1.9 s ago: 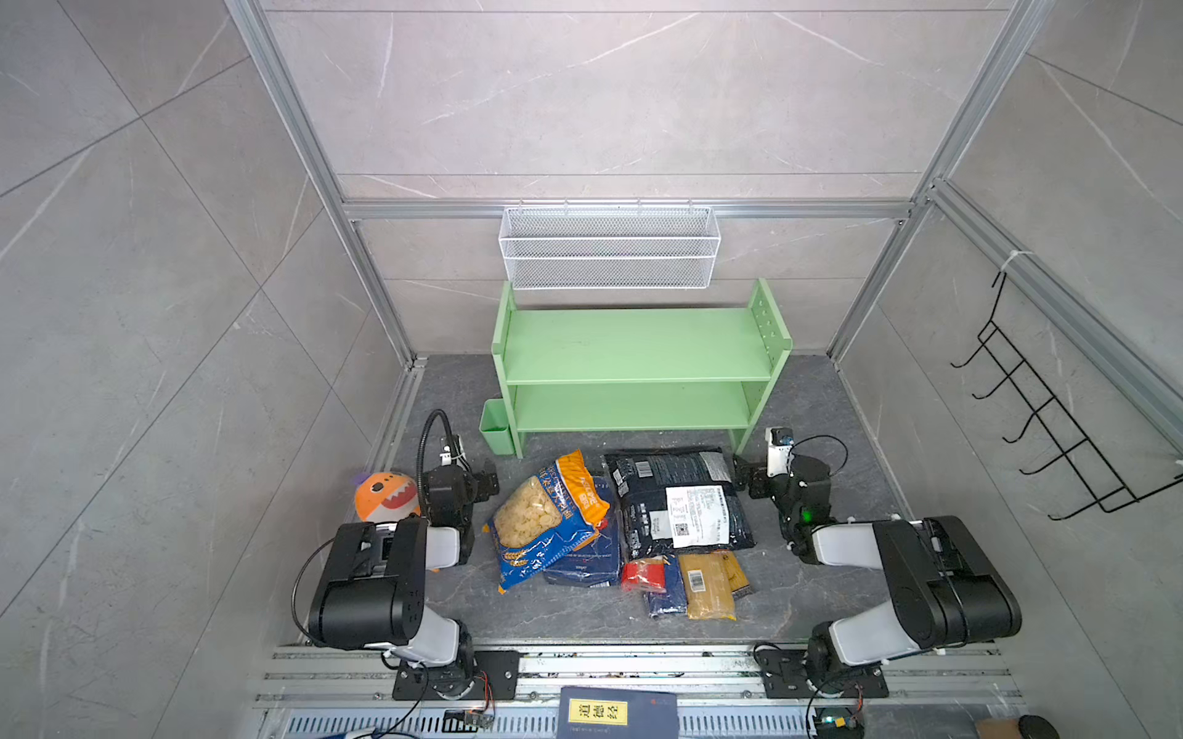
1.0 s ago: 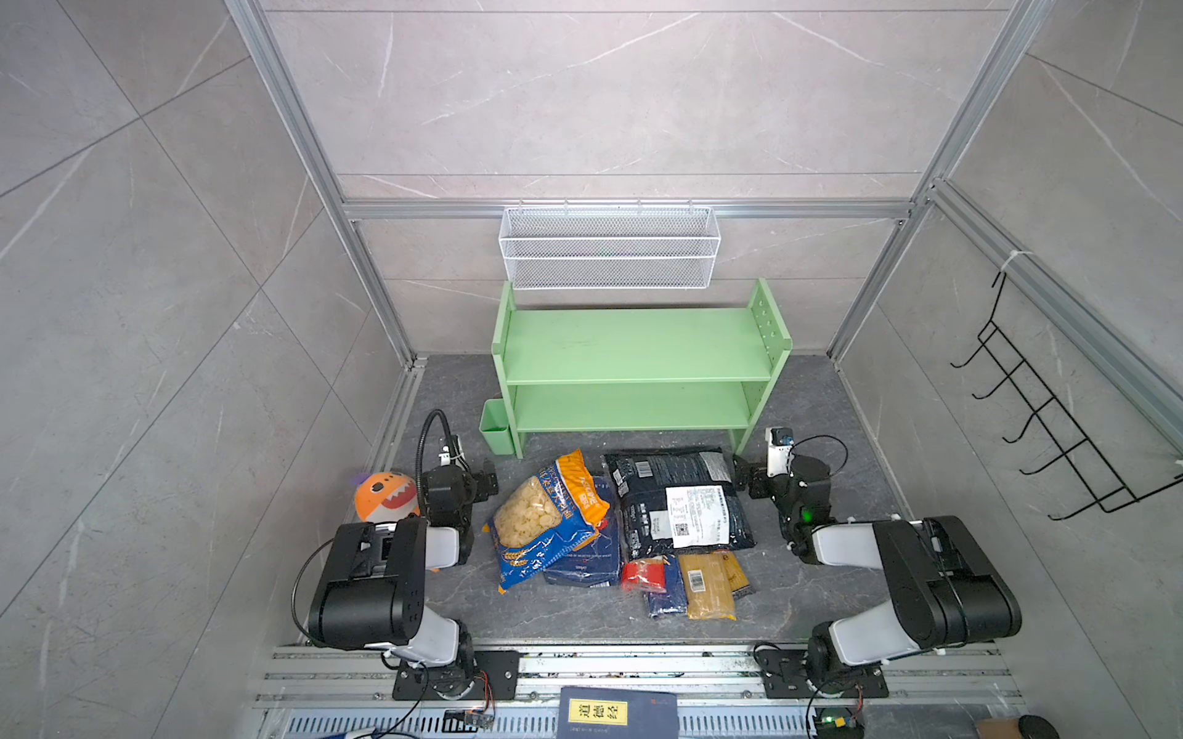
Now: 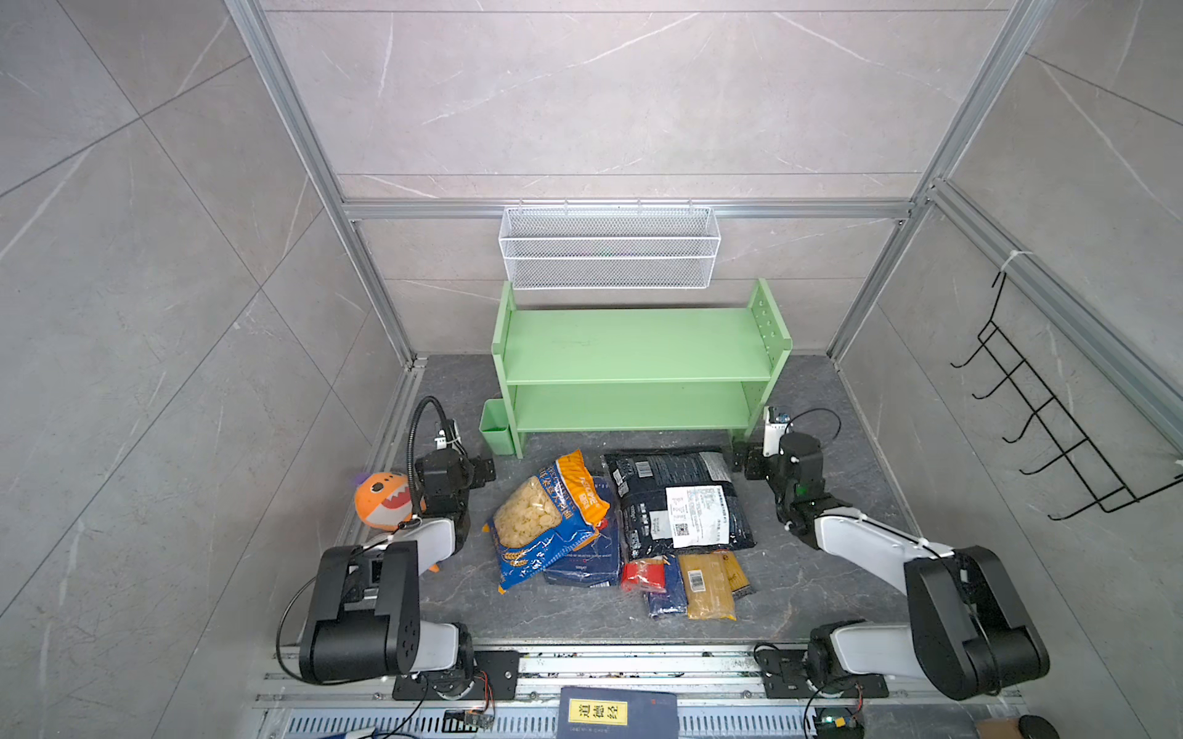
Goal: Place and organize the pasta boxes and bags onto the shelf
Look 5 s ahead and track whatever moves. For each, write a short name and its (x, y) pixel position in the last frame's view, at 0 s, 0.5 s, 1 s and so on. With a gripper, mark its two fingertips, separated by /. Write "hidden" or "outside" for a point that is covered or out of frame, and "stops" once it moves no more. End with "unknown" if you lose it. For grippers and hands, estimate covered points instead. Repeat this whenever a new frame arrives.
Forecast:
black pasta bag with white label: (677, 501) (677, 501) (677, 501) (677, 501) (678, 499) (678, 499) (678, 499) (677, 503) (679, 503) (685, 477) (691, 451)
left gripper: (494, 462)/(494, 475) (544, 437)/(546, 454) (576, 459)/(576, 474) (617, 457)/(616, 472) (626, 463)/(624, 478) (632, 468)/(629, 482) (637, 471)/(633, 484) (627, 469)/(624, 484) (609, 463)/(607, 480) (592, 459)/(590, 476) (575, 455)/(573, 472)
right gripper: (745, 456)/(745, 469) (742, 446)/(742, 462) (722, 481)/(725, 496) (701, 497)/(708, 510) (691, 496)/(700, 509) (688, 495)/(697, 507) (688, 497)/(695, 505) (693, 500)/(699, 508) (699, 495)/(705, 502) (706, 462)/(710, 470) (713, 429)/(716, 438)

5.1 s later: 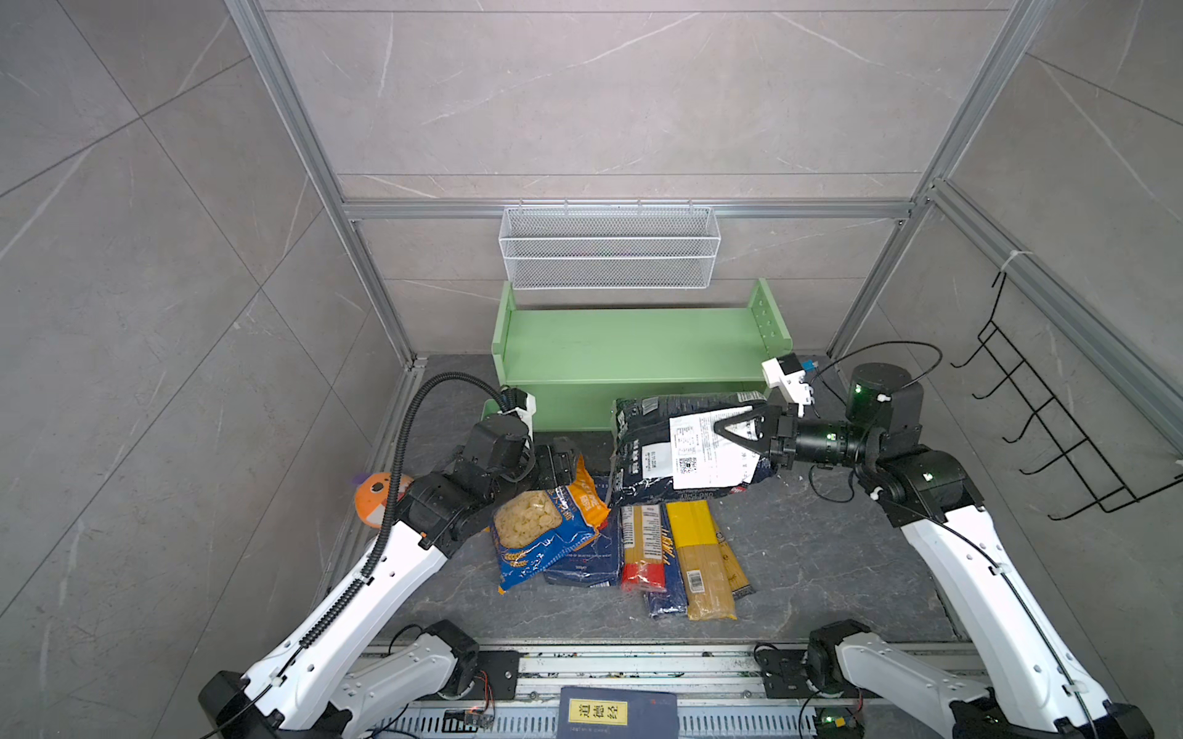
black pasta bag with white label: (691, 447) (667, 386) (625, 349) (569, 344) stops
left gripper: (573, 454)/(571, 471) (569, 466)/(567, 482) (534, 471)/(532, 488) (530, 479)/(529, 495) (541, 460)/(539, 477) (552, 442)/(550, 458) (553, 422)/(552, 438) (541, 399)/(541, 414) (539, 383)/(540, 398) (542, 399)/(543, 414) (530, 451)/(534, 466)
right gripper: (713, 425)/(717, 434) (688, 358)/(691, 368) (638, 321)/(641, 331) (579, 316)/(584, 325) (592, 327)/(598, 335) (606, 337)/(611, 345) (618, 344)/(623, 353) (626, 345)/(632, 356) (626, 338)/(633, 350) (638, 349)/(643, 362) (645, 406)/(653, 419)

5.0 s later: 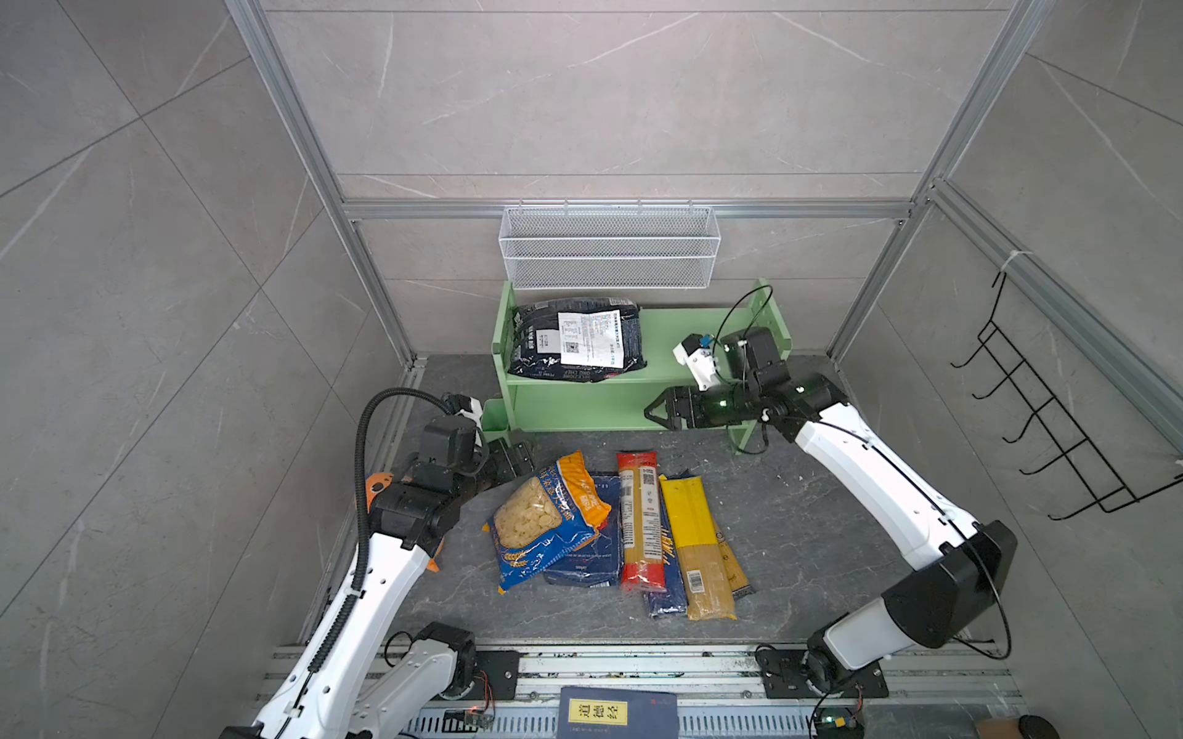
blue and orange pasta bag: (545, 519) (545, 519) (545, 519) (545, 518) (543, 515) (543, 517) (553, 525) (583, 523) (622, 503) (665, 434) (693, 355)
left gripper: (530, 451)/(534, 466) (521, 506)/(527, 523) (519, 526)/(523, 542) (519, 528)/(523, 543) (519, 528)/(523, 543) (523, 528)/(526, 543) (519, 527)/(523, 542) (503, 520)/(510, 537) (512, 509)/(518, 527) (524, 493)/(529, 512) (534, 478)/(538, 496)
right gripper: (645, 406)/(653, 419) (616, 466)/(625, 479) (581, 485)/(590, 494) (558, 491)/(567, 501) (538, 499)/(549, 508) (543, 504)/(549, 510) (556, 510)/(562, 515) (588, 506)/(593, 512) (634, 488)/(638, 495) (681, 425)/(684, 433) (707, 348)/(711, 355)

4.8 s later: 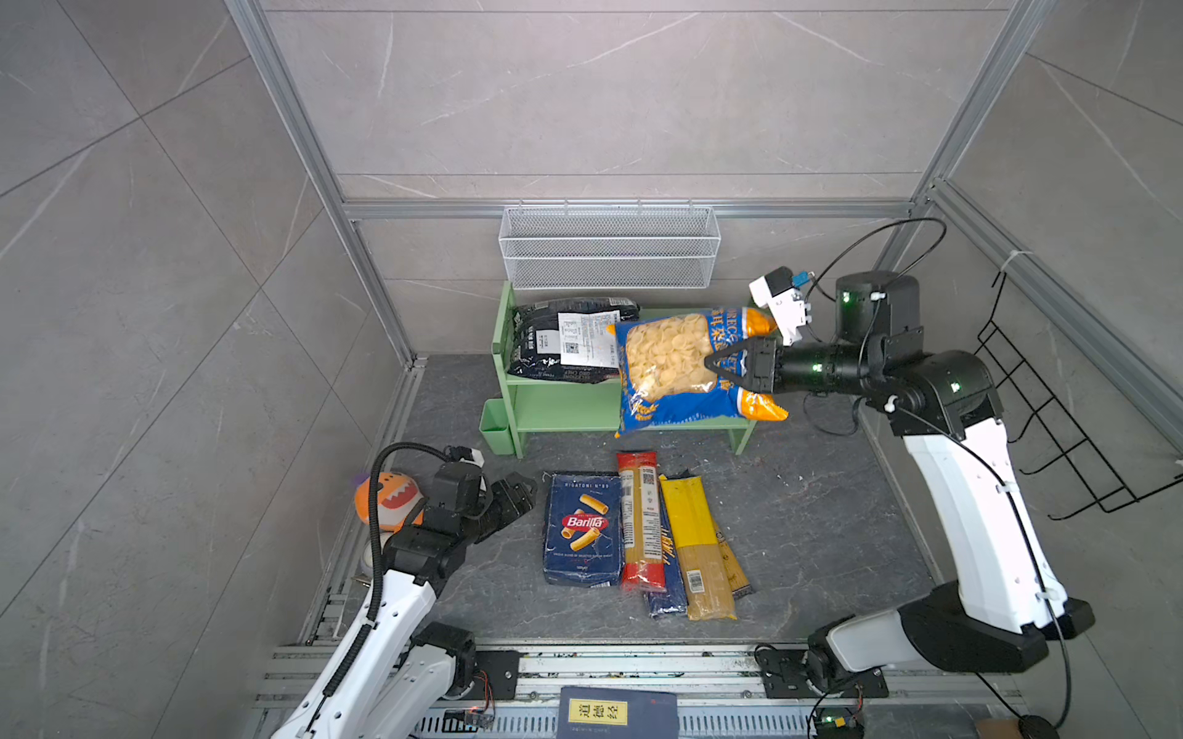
blue and orange pasta bag: (689, 366) (699, 339) (708, 326) stops
left gripper: (530, 482)/(534, 501) (540, 472)/(543, 488) (550, 461)/(553, 476) (561, 454)/(564, 469) (566, 458)/(567, 473) (579, 490)/(579, 506) (606, 510)/(605, 526) (634, 530)/(632, 545) (634, 531)/(632, 546) (629, 532)/(627, 546) (612, 541)/(610, 556)
right gripper: (704, 360)/(708, 368) (711, 329)/(715, 336) (715, 302)/(723, 315) (727, 286)/(739, 306) (754, 288)/(763, 307) (758, 358)/(767, 373) (732, 417)/(738, 434) (706, 476)/(710, 496) (702, 505)/(704, 526) (694, 541)/(698, 560) (680, 554)/(688, 575)

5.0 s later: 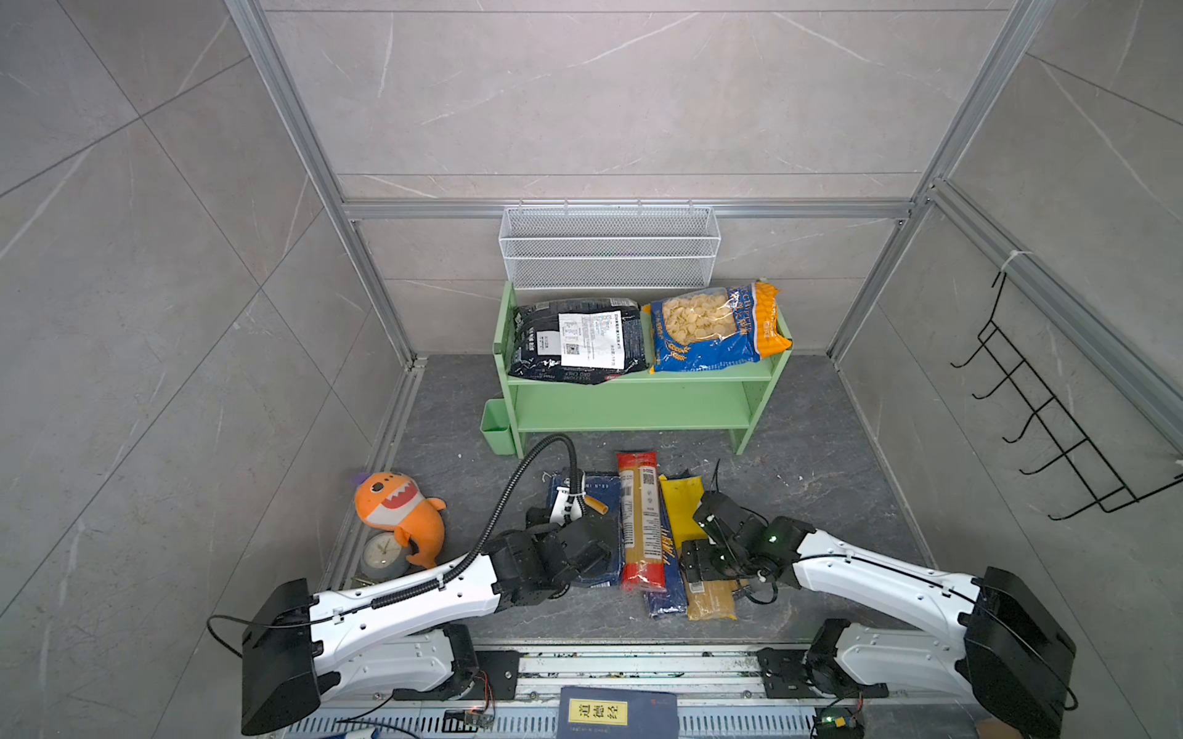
yellow spaghetti pack: (699, 547) (696, 545) (691, 551) (692, 557) (696, 539) (698, 491) (700, 453) (706, 429) (709, 422) (711, 420) (715, 432)
left gripper: (612, 541)/(610, 556) (603, 546)/(601, 561) (598, 541)/(596, 556) (593, 538)/(591, 553) (593, 537)/(591, 551) (597, 529)/(595, 544) (600, 520)/(598, 535) (601, 514)/(599, 528) (601, 514)/(599, 528) (604, 514)/(602, 528) (616, 514)/(614, 528)
right gripper: (680, 554)/(688, 575) (683, 554)/(692, 573) (679, 562)/(689, 574) (680, 567)/(688, 576) (685, 549)/(691, 556) (685, 503)/(691, 510) (688, 463)/(693, 470) (694, 439)/(700, 446) (697, 432)/(702, 440) (699, 428)/(705, 436) (704, 442)/(709, 449)

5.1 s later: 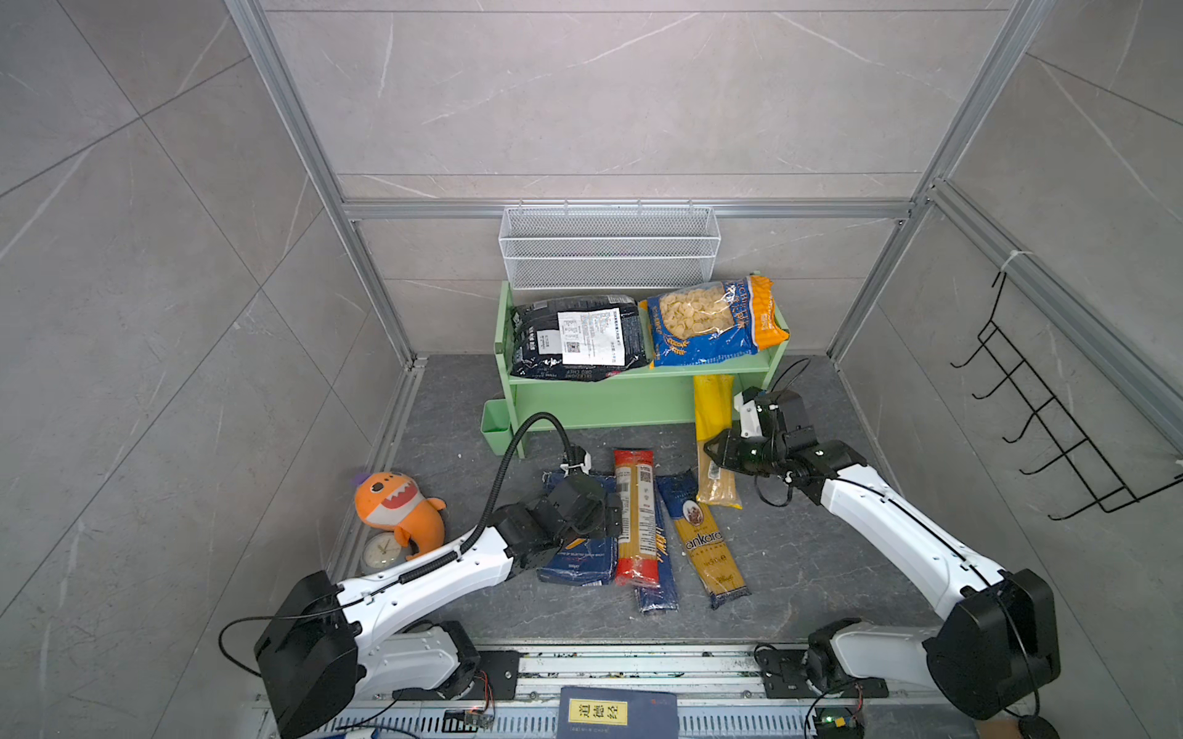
yellow spaghetti pack: (715, 436) (712, 454) (704, 480) (699, 488) (693, 495) (692, 491) (691, 488) (688, 490) (685, 491) stops
left gripper: (619, 514)/(617, 528) (654, 501)/(653, 515) (682, 475)/(678, 488) (697, 469)/(689, 482) (702, 464)/(697, 475) (698, 460)/(693, 469) (694, 459)/(690, 466) (690, 460)/(686, 467) (685, 460)/(681, 467) (682, 460)/(679, 467) (675, 457)/(671, 464)
right gripper: (704, 447)/(710, 454) (701, 464)/(706, 471) (693, 490)/(699, 497) (686, 499)/(691, 506) (678, 506)/(684, 514) (680, 503)/(685, 510) (679, 501)/(684, 509) (674, 501)/(681, 511) (667, 501)/(679, 516) (668, 504)/(681, 520) (672, 509)/(685, 525)

